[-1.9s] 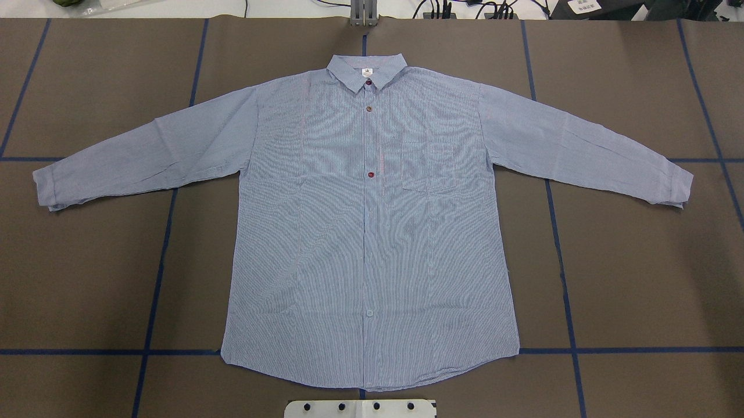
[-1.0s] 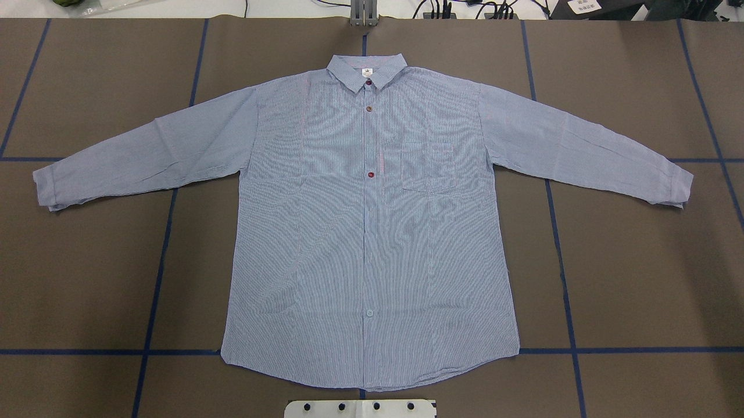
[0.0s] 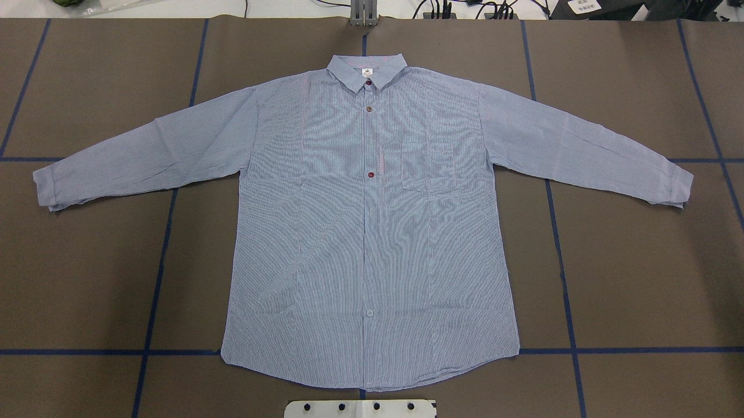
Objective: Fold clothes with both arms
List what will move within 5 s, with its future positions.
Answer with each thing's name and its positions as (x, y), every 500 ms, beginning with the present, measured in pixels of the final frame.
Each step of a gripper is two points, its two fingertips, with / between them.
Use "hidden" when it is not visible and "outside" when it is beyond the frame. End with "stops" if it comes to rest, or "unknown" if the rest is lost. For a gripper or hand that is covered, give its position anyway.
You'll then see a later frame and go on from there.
blue striped shirt: (366, 211) (366, 211) (366, 211) (366, 211) (366, 211) (366, 211) (365, 211) (363, 210) (355, 211) (345, 214) (343, 216)
robot's right gripper: outside (743, 148)/outside (685, 167)/(721, 175) (677, 181)/(705, 188) (676, 191)/(701, 197) (671, 192)/(690, 196) (677, 193)/(677, 193) (662, 161)/(663, 161) (579, 75)/(579, 75) (449, 62)/(449, 62) (381, 87)/(382, 87)

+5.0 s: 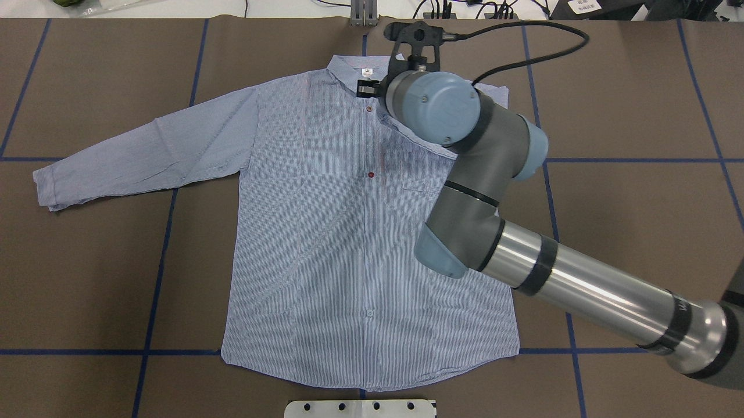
robot's left gripper: outside outside outside outside outside outside outside (7, 153)/(41, 158) (25, 184)/(53, 181) (40, 192)/(60, 188) (48, 193)/(53, 192)
robot's right gripper: (383, 87)/(383, 87) (349, 111)/(349, 111) (329, 122)/(329, 122) (298, 129)/(306, 128) (279, 112)/(314, 107) (326, 74)/(372, 73) (424, 52)/(477, 47) (567, 51)/(618, 47) (683, 69)/(733, 69) (700, 72)/outside (700, 71)/outside

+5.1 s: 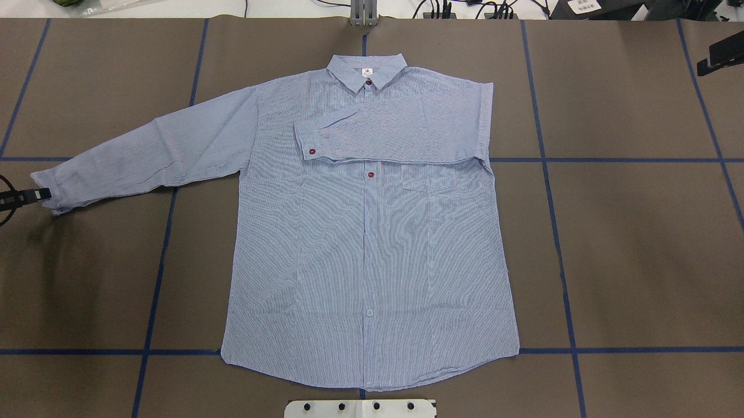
blue striped shirt: (341, 218) (344, 218) (348, 218) (359, 221) (366, 225) stops
robot's left gripper: (49, 193)/(50, 193) (63, 185)/(63, 185) (112, 143)/(112, 143) (235, 109)/(235, 109) (361, 95)/(361, 95) (396, 101)/(396, 101) (423, 154)/(424, 154) (433, 175)/(454, 177) (373, 177)/(413, 187) (291, 196)/(330, 211) (236, 247)/(276, 258)
robot's right gripper: (700, 70)/outside (700, 70)/outside (701, 71)/outside (702, 72)/outside (702, 73)/outside (701, 72)/outside (701, 73)/outside (699, 74)/outside (648, 96)/(700, 100) (567, 175)/(618, 184) (533, 257)/(584, 267)

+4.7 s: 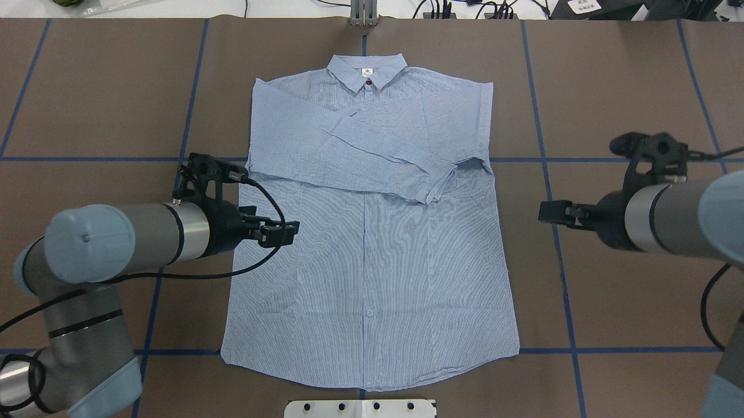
robot's left gripper: (261, 211)/(300, 226) (229, 277)/(270, 285) (215, 322)/(259, 324) (215, 339)/(256, 339) (219, 346)/(255, 347) (222, 351)/(252, 351) (220, 351)/(248, 351) (228, 351)/(244, 351) (237, 351)/(238, 351) (242, 350)/(242, 350) (244, 350)/(245, 350)
robot's right gripper: (546, 213)/(598, 223) (535, 275)/(585, 285) (535, 284)/(584, 294) (533, 288)/(582, 296) (532, 289)/(581, 298) (531, 290)/(580, 299) (530, 291)/(579, 299) (530, 291)/(580, 299) (531, 291)/(580, 299) (523, 297)/(569, 307) (517, 315)/(549, 322)

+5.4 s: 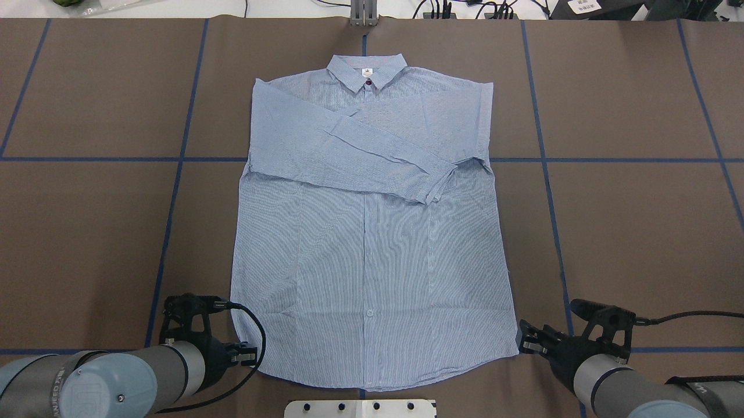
blue striped shirt: (370, 228) (370, 228) (370, 228) (370, 228) (370, 228) (375, 234) (382, 247) (381, 268) (382, 230) (380, 190) (380, 184)
robot's left gripper: (245, 347)/(246, 347) (246, 345)/(247, 345) (246, 345)/(246, 345) (245, 345)/(246, 345) (246, 344)/(246, 344) (250, 344)/(251, 344) (246, 354)/(247, 354) (219, 346)/(219, 346) (252, 244)/(253, 244) (246, 148)/(247, 148) (254, 107)/(255, 107)
robot's right gripper: (520, 324)/(543, 329) (509, 335)/(531, 339) (503, 339)/(526, 342) (507, 343)/(524, 345) (509, 346)/(513, 346) (510, 343)/(511, 343) (547, 354)/(548, 354) (568, 336)/(569, 336) (540, 251)/(541, 251) (529, 156)/(530, 156) (520, 107)/(521, 108)

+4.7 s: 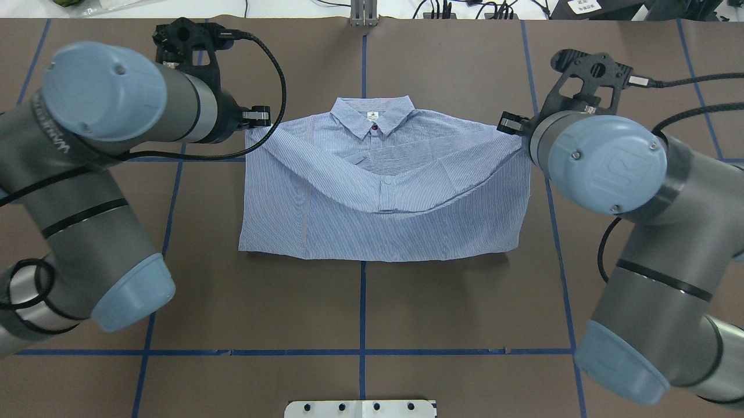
robot's left gripper: (250, 123)/(250, 123) (252, 103)/(253, 103) (256, 111)/(257, 111) (257, 114)/(258, 114) (259, 114)/(260, 114) (259, 115)/(259, 115) (258, 117)/(260, 118) (246, 110)/(271, 121) (228, 143)/(265, 156) (232, 202)/(268, 210) (239, 229)/(267, 234)
robot's right gripper: (530, 129)/(531, 129) (512, 101)/(513, 101) (496, 113)/(497, 113) (497, 113)/(498, 113) (494, 109)/(495, 110) (498, 111)/(499, 111) (497, 108)/(504, 109) (484, 95)/(519, 102) (493, 97)/(536, 105) stops

